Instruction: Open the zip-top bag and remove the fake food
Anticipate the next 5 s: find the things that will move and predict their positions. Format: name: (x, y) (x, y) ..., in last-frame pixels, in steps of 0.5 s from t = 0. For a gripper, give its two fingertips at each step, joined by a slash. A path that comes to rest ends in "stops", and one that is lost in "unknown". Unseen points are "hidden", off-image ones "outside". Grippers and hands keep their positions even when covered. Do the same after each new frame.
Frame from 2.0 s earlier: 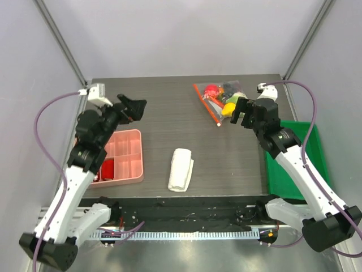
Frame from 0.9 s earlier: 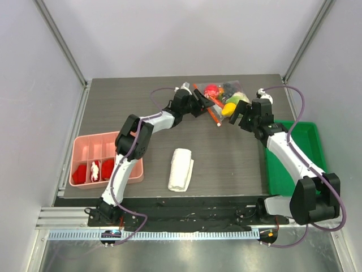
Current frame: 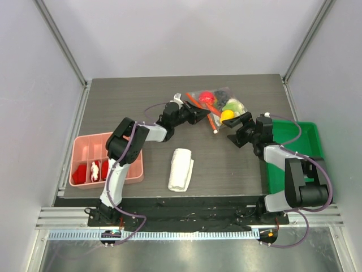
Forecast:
red toy apple: (206, 98) (207, 99) (204, 99) (205, 97) (205, 98) (204, 98) (202, 102) stops
dark toy grapes: (222, 97) (222, 100) (219, 101) (219, 100) (219, 100) (218, 101) (216, 103) stops
green and white toy cauliflower: (233, 107) (233, 109) (231, 110) (230, 109) (230, 109) (230, 110) (228, 111) stops
orange toy carrot: (213, 109) (215, 110) (212, 111) (211, 110) (211, 110) (211, 111) (209, 115) stops
robot's left gripper: (210, 111)/(210, 111) (212, 111)/(212, 111) (207, 120)/(213, 116) (214, 134)/(220, 132) (217, 131)/(222, 129) (217, 128)/(221, 126) (217, 127)/(217, 127) (213, 130)/(217, 128) (212, 128)/(215, 126) (214, 131)/(216, 129) (215, 132)/(216, 131)
robot's right gripper: (224, 122)/(229, 135) (221, 122)/(222, 125) (220, 122)/(220, 123) (219, 120)/(219, 121) (218, 121)/(218, 121) (218, 121)/(218, 121) (216, 120)/(217, 127) (216, 125)/(216, 125) stops

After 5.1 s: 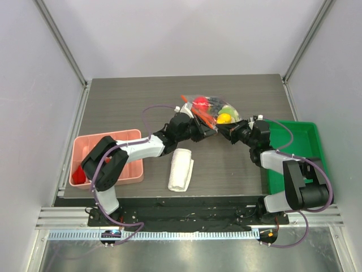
clear zip-top bag with orange zipper: (213, 110) (213, 111) (213, 114) (215, 121) (215, 122) (214, 123) (213, 124) (209, 125) (200, 119) (196, 115) (196, 117)
yellow toy pear: (224, 119) (224, 120) (224, 122) (224, 131) (224, 133) (223, 134) (222, 135) (219, 134) (214, 124) (211, 117) (211, 116)
red toy apple: (201, 104) (201, 104) (201, 109) (201, 118) (201, 118) (199, 120) (197, 121) (192, 122) (186, 123) stops
dark toy grapes: (215, 105) (215, 106) (214, 109) (213, 114) (213, 114) (213, 114) (212, 114) (207, 115) (194, 111) (189, 107) hidden
green and white toy cauliflower: (228, 113) (228, 114) (228, 115) (230, 121) (230, 121) (230, 122) (228, 123) (224, 123) (213, 113) (208, 105) (209, 107)
orange toy carrot: (207, 116) (208, 117) (209, 121) (211, 130) (211, 130) (209, 131) (207, 132) (203, 133) (198, 128) (199, 123) (199, 125)
small toy orange: hidden hidden hidden hidden (205, 116) (204, 116) (203, 117) (199, 118) (191, 120) hidden hidden
robot's left gripper: (215, 132)/(215, 132) (207, 128)/(207, 128) (216, 130)/(216, 130) (219, 140)/(219, 140) (218, 142)/(218, 142) (218, 145)/(218, 145) (211, 146)/(211, 146) (190, 134)/(190, 134) (166, 130)/(166, 130) (175, 121)/(184, 124) (191, 118)/(197, 125)
robot's right gripper: (217, 126)/(217, 126) (216, 129)/(216, 129) (216, 127)/(218, 132) (221, 139)/(221, 146) (221, 142)/(221, 148) (218, 146)/(218, 147) (216, 147)/(216, 147) (219, 145)/(219, 145) (221, 130)/(221, 130) (216, 111)/(216, 111) (216, 116)/(216, 116)

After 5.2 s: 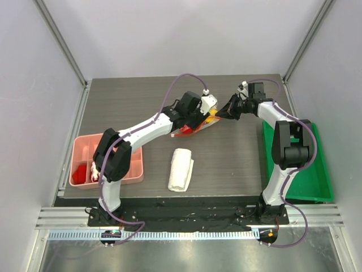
clear zip-top bag with orange zipper: (196, 117) (196, 117) (201, 118) (204, 120) (205, 121) (206, 121) (207, 122) (211, 122) (212, 124) stops
yellow toy pear: (211, 116) (210, 115) (212, 116) (216, 120) (218, 119) (220, 118) (223, 115) (224, 115) stops
red toy apple: (187, 126) (187, 125) (194, 124) (201, 127) (203, 128) (205, 129) (206, 130) (206, 129) (207, 131) (213, 134) (213, 137)
dark toy grapes: hidden hidden (199, 113) (196, 115) (197, 116) (198, 117) (200, 118) (201, 118) (203, 120) (205, 123) (206, 124)
orange toy carrot: (199, 126) (197, 125) (206, 128) (211, 128) (212, 129) (214, 130) (215, 131) hidden hidden (220, 127) (220, 128)
small toy orange: hidden hidden (189, 123) (191, 125) (193, 127) (195, 128) (196, 128) (198, 130) (198, 132) (202, 136) (202, 137)
dark purple toy fruit: hidden hidden hidden hidden hidden (188, 120) hidden hidden hidden (191, 126) (190, 127)
robot's left gripper: (193, 117)/(198, 123) (195, 121)/(195, 121) (209, 103)/(209, 103) (216, 109)/(216, 109) (221, 111)/(221, 111) (222, 113)/(222, 113) (224, 115)/(224, 115) stops
robot's right gripper: (216, 116)/(216, 116) (216, 114)/(216, 114) (222, 110)/(234, 116) (222, 125)/(229, 129) (216, 126)/(221, 129) (214, 125)/(221, 129) (215, 125)/(216, 126) (218, 126)/(220, 127) (219, 128)/(221, 129) (219, 124)/(223, 127) (215, 130)/(220, 135)

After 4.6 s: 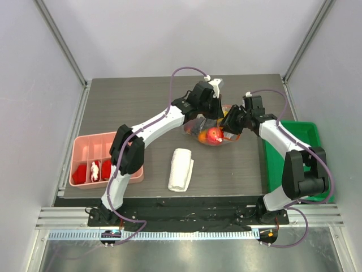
yellow toy pear: (224, 117) (223, 118) (227, 117) (248, 122) (281, 137) (281, 160) (281, 167) stops
small toy orange: (204, 137) (202, 138) (202, 138) (203, 138) (203, 138) (203, 138) (203, 138) (201, 137) (199, 134) (196, 130) (196, 130)
robot's right gripper: (217, 126)/(222, 129) (216, 129)/(218, 131) (221, 125)/(222, 126) (234, 131)/(235, 132) (278, 154)/(279, 155) (266, 145)/(280, 159) (223, 137)/(235, 141) (212, 141)/(224, 145) (212, 136)/(222, 140) (220, 134)/(221, 134) (210, 134)/(222, 138)

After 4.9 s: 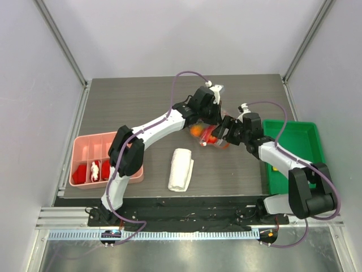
clear zip-top bag with orange zipper: (211, 128) (209, 126) (208, 125) (207, 125) (205, 124) (204, 121) (204, 121) (204, 121) (204, 123) (207, 126) (210, 129)
red toy apple: (210, 136) (212, 134) (210, 134) (210, 134) (211, 133) (209, 131) (208, 131) (209, 130) (213, 131) (260, 136) hidden
robot's left gripper: (222, 122)/(222, 122) (218, 120)/(218, 120) (218, 120)/(218, 120) (216, 120)/(216, 120) (214, 119)/(214, 119) (209, 116)/(209, 116) (209, 116)/(209, 116) (210, 116)/(210, 116) (212, 120)/(212, 120) (215, 123)/(215, 123) (218, 126)/(218, 126)
robot's right gripper: (211, 133)/(223, 137) (205, 137)/(218, 142) (206, 134)/(217, 137) (206, 133)/(222, 135) (205, 134)/(221, 134) (200, 132)/(216, 130) (202, 128)/(215, 128) (203, 128)/(214, 128) (210, 126)/(222, 127) (255, 125)/(268, 134) (285, 142)/(295, 155)

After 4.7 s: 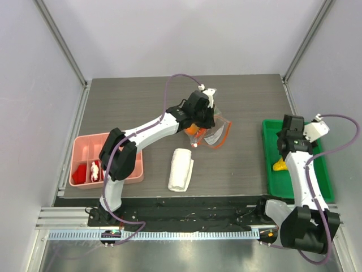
clear zip-top bag with orange zipper: (208, 128) (211, 130) (213, 132) (212, 132) (212, 132) (212, 133) (212, 133) (212, 136) (214, 135) (215, 130) (215, 130)
dark toy grapes: hidden hidden hidden hidden (201, 127) (201, 128) (203, 129) (206, 133) (211, 132) (223, 118) hidden
orange toy carrot: (201, 133) (205, 135) (209, 137) (208, 138) (210, 139) (212, 140) (213, 141) (216, 143) (220, 142) (223, 137) (223, 136)
small toy orange: (192, 129) (195, 132) (198, 136) (198, 136) (199, 137) (200, 138) (203, 140) (206, 143) (210, 145) stops
robot's left gripper: (215, 125)/(215, 125) (221, 127)/(221, 127) (223, 128)/(223, 128) (223, 126)/(223, 126) (224, 127)/(224, 127) (225, 128)/(225, 128) (226, 127)/(226, 127) (229, 131)/(229, 131) (223, 124)/(223, 124) (215, 117)/(215, 117) (214, 117)/(214, 117)
robot's right gripper: (287, 137)/(296, 150) (282, 139)/(295, 154) (235, 131)/(243, 135) (214, 136)/(219, 139) (212, 132)/(219, 135) (211, 131)/(219, 134) (211, 127)/(217, 135) (209, 127)/(211, 130) (218, 130)/(219, 131) (222, 121)/(222, 121) (259, 95)/(260, 96)

